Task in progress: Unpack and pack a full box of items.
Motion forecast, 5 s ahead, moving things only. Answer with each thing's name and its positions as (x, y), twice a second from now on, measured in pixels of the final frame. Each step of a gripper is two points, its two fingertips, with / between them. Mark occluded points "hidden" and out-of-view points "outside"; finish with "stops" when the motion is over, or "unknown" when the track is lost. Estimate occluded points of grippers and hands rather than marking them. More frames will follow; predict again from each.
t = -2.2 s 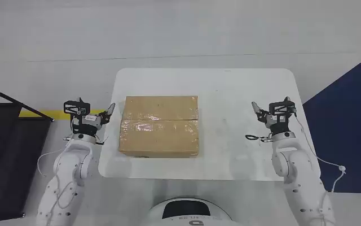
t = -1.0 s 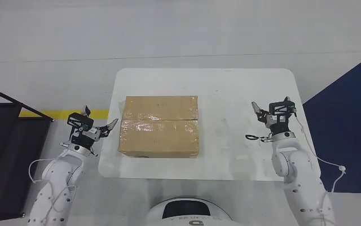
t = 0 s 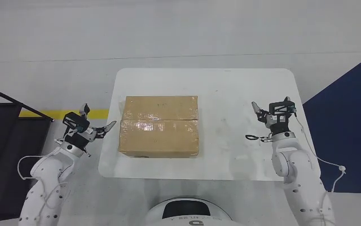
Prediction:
brown cardboard box: (160, 127) (159, 127) (159, 131) (159, 135) (159, 138) (159, 138) (159, 138) (160, 138) (162, 136) stops
robot's left gripper: (84, 104)/(117, 122) (94, 108)/(124, 129) (99, 114)/(125, 142) (112, 127)/(131, 158) (78, 105)/(110, 127) (77, 102)/(109, 120) stops
robot's right gripper: (248, 104)/(284, 98) (248, 104)/(284, 98) (248, 104)/(284, 98) (248, 104)/(284, 98) (248, 103)/(284, 97) (226, 108)/(260, 93) (198, 126)/(220, 100) (195, 126)/(217, 99) (192, 108)/(218, 82) (187, 101)/(215, 75) (191, 118)/(210, 90)

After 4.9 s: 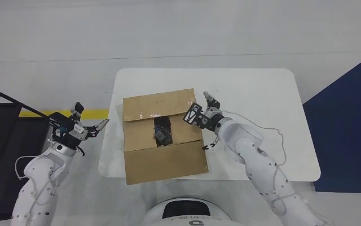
brown cardboard box: (163, 136) (163, 134) (163, 132) (162, 129) (163, 133) (161, 138) (159, 141) (159, 141) (159, 141) (160, 141) (163, 140)
clear plastic water bottle: (161, 137) (161, 137) (161, 137) (161, 137) (161, 137) (160, 142) (159, 146) stops
robot's left gripper: (77, 102)/(109, 120) (77, 102)/(109, 120) (77, 102)/(109, 120) (77, 102)/(109, 120) (77, 102)/(109, 120) (77, 102)/(109, 120) (77, 102)/(109, 120) (105, 101)/(135, 127) (146, 110)/(165, 138) (170, 104)/(192, 135) (188, 100)/(209, 129)
robot's right gripper: (189, 123)/(207, 93) (191, 88)/(219, 64) (183, 79)/(207, 58) (172, 77)/(198, 58) (172, 92)/(193, 74) (172, 105)/(191, 87) (177, 107)/(197, 85) (190, 115)/(209, 93) (200, 134)/(216, 114) (203, 140)/(214, 118) (247, 136)/(263, 116)

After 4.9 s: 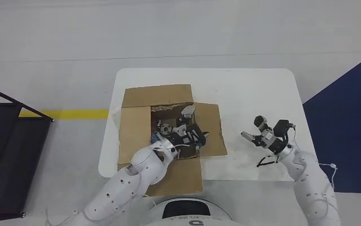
brown cardboard box: (163, 140) (164, 140) (164, 140) (164, 140) (166, 140) (170, 140) (172, 140) (171, 140) (169, 139) stops
clear plastic water bottle: (159, 146) (159, 146) (159, 146) (159, 146) (161, 146) (165, 145) stops
robot's left gripper: (190, 104)/(208, 133) (132, 90)/(172, 112) (41, 110)/(90, 113) (73, 113)/(109, 121) (90, 108)/(123, 120) (102, 108)/(133, 122) (101, 107)/(132, 121) (47, 113)/(88, 118) (36, 112)/(78, 117) (21, 95)/(69, 106) (69, 94)/(105, 113)
robot's right gripper: (240, 136)/(255, 117) (234, 136)/(249, 105) (217, 138)/(230, 104) (172, 146)/(178, 107) (160, 150)/(165, 116) (159, 149)/(165, 118) (149, 145)/(151, 120) (126, 149)/(126, 119) (118, 151)/(120, 117) (113, 133)/(126, 94) (196, 122)/(226, 91)

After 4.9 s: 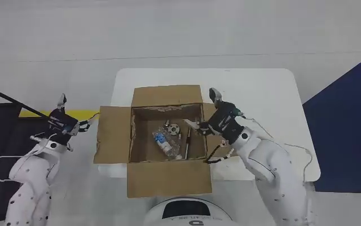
clear plastic water bottle: (167, 144) (167, 144) (167, 144) (167, 144) (167, 144) (167, 144) (167, 144) (167, 143) (170, 138) (175, 128) (180, 121)
robot's left gripper: (60, 93)/(99, 114) (87, 95)/(118, 112) (98, 67)/(137, 96) (122, 75)/(153, 108) (156, 104)/(165, 141) (157, 110)/(160, 146) (161, 118)/(156, 149) (172, 124)/(163, 154) (180, 131)/(176, 146) (164, 111)/(169, 129) (171, 109)/(177, 127)
robot's right gripper: (180, 124)/(208, 90) (217, 114)/(243, 89) (235, 117)/(255, 97) (235, 117)/(255, 98) (235, 117)/(255, 98) (235, 117)/(255, 98) (235, 117)/(255, 98) (235, 117)/(255, 98) (235, 117)/(255, 98) (235, 117)/(255, 98) (228, 119)/(246, 96)

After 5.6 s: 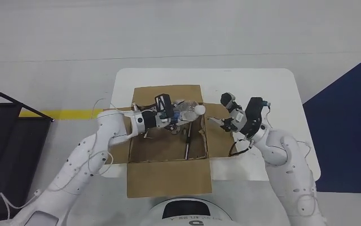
clear plastic water bottle: (185, 112) (188, 110) (192, 107) (193, 106) (193, 106) (193, 107) (193, 115) (192, 127) (193, 135) (195, 133) (197, 132)
robot's left gripper: (184, 100)/(189, 119) (187, 92)/(194, 111) (191, 95)/(197, 113) (191, 94)/(196, 112) (192, 97)/(196, 109) (192, 101)/(194, 107) (187, 123)/(188, 131) (186, 130)/(186, 139) (191, 133)/(191, 142) (194, 134)/(194, 143) (194, 129)/(193, 144)
robot's right gripper: (207, 123)/(222, 95) (198, 115)/(208, 99) (193, 114)/(197, 103) (190, 115)/(194, 105) (196, 116)/(198, 108) (204, 114)/(204, 113) (210, 138)/(217, 109) (200, 153)/(207, 116) (196, 159)/(199, 121) (191, 150)/(192, 128) (190, 151)/(190, 129)

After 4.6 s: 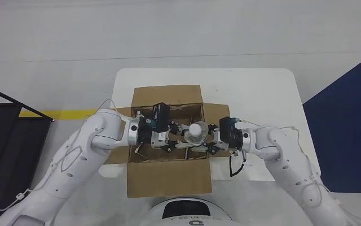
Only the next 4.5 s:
clear plastic water bottle: (196, 133) (197, 131) (231, 117) (283, 99) (288, 98) (289, 105) (286, 108) (282, 110) (279, 112) (279, 112)
robot's left gripper: (194, 134)/(194, 142) (193, 123)/(192, 148) (176, 101)/(178, 146) (143, 95)/(153, 138) stops
robot's right gripper: (191, 150)/(191, 129) (190, 151)/(190, 129) (201, 136)/(203, 115) (272, 111)/(281, 101) (268, 105)/(278, 97) (269, 108)/(279, 108) (264, 111)/(275, 111) (265, 114)/(283, 113) (278, 122)/(297, 117) (297, 129)/(316, 120)

